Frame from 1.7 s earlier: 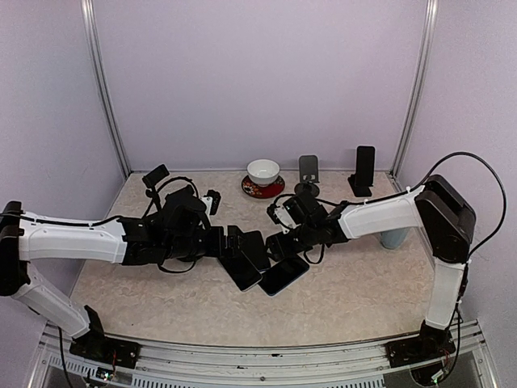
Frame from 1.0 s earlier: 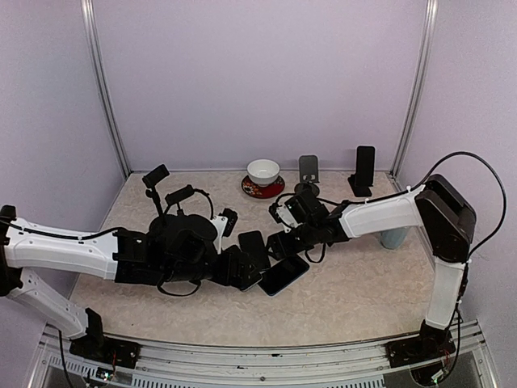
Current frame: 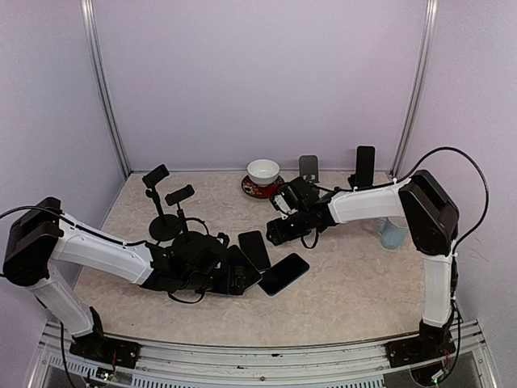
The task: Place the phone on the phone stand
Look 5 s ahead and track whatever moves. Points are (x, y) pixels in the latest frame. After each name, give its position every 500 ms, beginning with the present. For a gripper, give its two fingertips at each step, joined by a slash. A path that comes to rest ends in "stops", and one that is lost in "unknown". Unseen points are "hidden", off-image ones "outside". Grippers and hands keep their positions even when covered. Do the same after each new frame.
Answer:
black phone with silver edge: (240, 268) (240, 268) (241, 266) (242, 267) (242, 267) (242, 268) (243, 267) (247, 266) stops
robot's left gripper: (218, 278)/(248, 281) (225, 274)/(254, 274) (227, 270)/(256, 270) (235, 266)/(263, 265) (228, 259)/(257, 255) (224, 272)/(252, 262) (228, 270)/(255, 259) (238, 265)/(264, 254) (237, 265)/(264, 256) (236, 258)/(268, 256) (230, 257)/(263, 258)
robot's right gripper: (268, 237)/(287, 231) (270, 241)/(289, 234) (268, 241)/(286, 234) (263, 244)/(281, 237) (262, 245)/(282, 237) (263, 245)/(282, 237) (263, 245)/(282, 237) (263, 245)/(282, 237) (270, 246)/(292, 237) (282, 239)/(305, 230) (290, 238)/(313, 229)

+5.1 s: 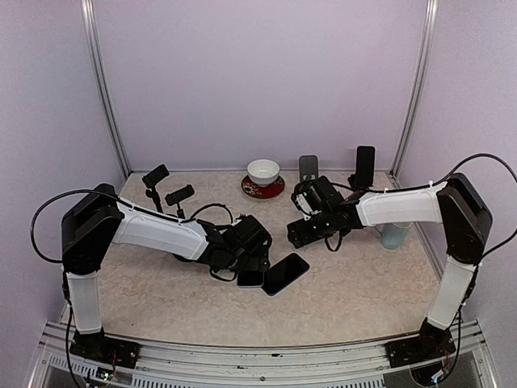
black phone with silver edge: (250, 265) (250, 265) (250, 266) (250, 266) (254, 266) (262, 265) (268, 268) (277, 252) (288, 237) (293, 237) (293, 236)
robot's left gripper: (231, 258)/(263, 259) (234, 261)/(266, 262) (238, 261)/(264, 263) (239, 263)/(263, 265) (246, 252)/(270, 256) (252, 250)/(278, 256) (254, 252)/(280, 259) (247, 235)/(281, 245) (251, 239)/(270, 251) (269, 254)/(277, 264) (278, 257)/(280, 260)
robot's right gripper: (290, 238)/(313, 229) (291, 236)/(315, 228) (292, 236)/(316, 227) (290, 233)/(313, 225) (277, 237)/(297, 232) (266, 239)/(278, 238) (269, 238)/(271, 238) (279, 232)/(280, 232) (295, 208)/(295, 207) (304, 213)/(303, 212) (303, 213)/(302, 211)

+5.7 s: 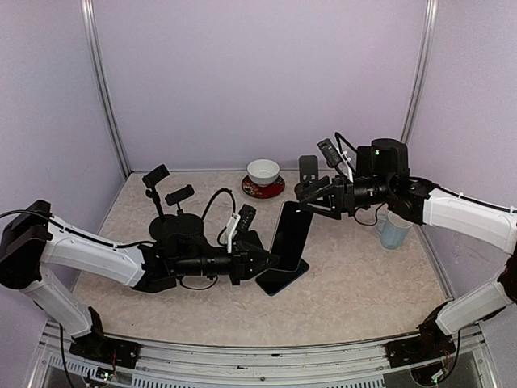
black phone with silver edge: (291, 236) (286, 234) (281, 230) (278, 230) (277, 231) (275, 231) (278, 219) (295, 195) (305, 167) (312, 157) (316, 155)
robot's left gripper: (277, 259)/(277, 260) (271, 256)/(273, 257) (266, 254)/(268, 255) (265, 254)/(267, 255) (263, 254)/(265, 255) (260, 253)/(264, 255) (248, 240)/(278, 256) (228, 216)/(262, 229) (198, 189)/(231, 196) (175, 181)/(207, 185) (165, 183)/(195, 191)
robot's right gripper: (300, 205)/(298, 198) (293, 196)/(303, 195) (275, 202)/(295, 201) (272, 206)/(292, 207) (271, 206)/(286, 208) (269, 207)/(283, 208) (270, 198)/(286, 199) (290, 168)/(309, 169) (297, 146)/(318, 146) (303, 134)/(324, 134) (305, 138)/(326, 136)

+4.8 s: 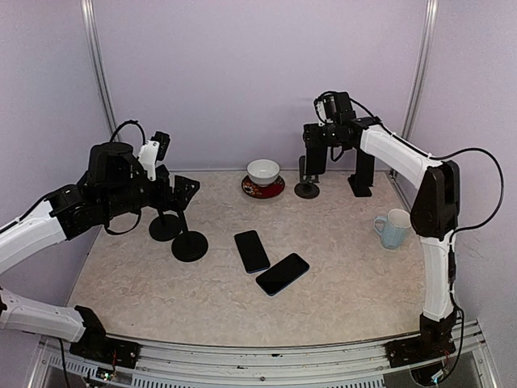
black phone with silver edge: (317, 154) (313, 157) (311, 158) stops
robot's left gripper: (168, 178)/(198, 186) (160, 181)/(188, 187) (157, 179)/(184, 184) (155, 179)/(183, 182) (154, 178)/(182, 182) (154, 178)/(181, 181) (153, 178)/(181, 182) (153, 178)/(181, 181) (152, 177)/(179, 180) (151, 178)/(179, 181) (153, 182)/(181, 185)
robot's right gripper: (306, 137)/(327, 136) (303, 142)/(323, 141) (303, 142)/(323, 141) (302, 144)/(322, 144) (302, 146)/(322, 146) (301, 145)/(321, 145) (300, 144)/(321, 144) (299, 147)/(320, 146) (297, 151)/(323, 150) (309, 139)/(338, 140) (288, 154)/(319, 155)

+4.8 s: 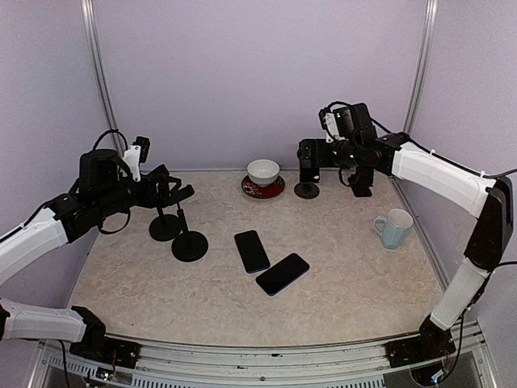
robot's left gripper: (151, 180)/(179, 182) (153, 183)/(181, 186) (151, 181)/(179, 183) (153, 180)/(181, 183) (169, 183)/(202, 187) (191, 215)/(227, 216) (215, 234)/(250, 232) (226, 245)/(261, 242) (225, 237)/(259, 234) (227, 208)/(266, 204) (245, 229)/(281, 230)
robot's right gripper: (298, 154)/(329, 154) (276, 139)/(305, 143) (271, 136)/(298, 141) (285, 173)/(317, 171) (295, 188)/(329, 182) (304, 184)/(338, 179) (306, 181)/(340, 177) (310, 182)/(343, 178) stops

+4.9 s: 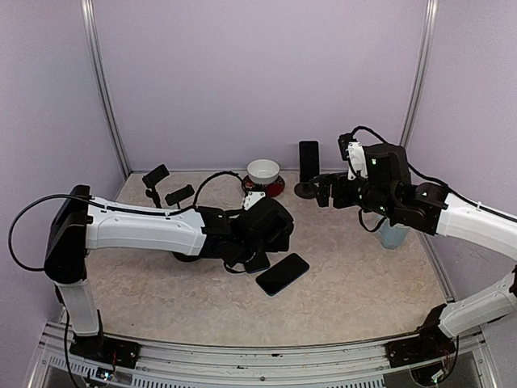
robot's left gripper: (246, 229)/(282, 230) (237, 233)/(271, 233) (234, 237)/(267, 237) (232, 242)/(263, 241) (231, 246)/(263, 245) (242, 242)/(272, 242) (245, 241)/(276, 244) (246, 248)/(277, 253) (241, 255)/(272, 260) (242, 255)/(272, 259) (246, 254)/(270, 257)

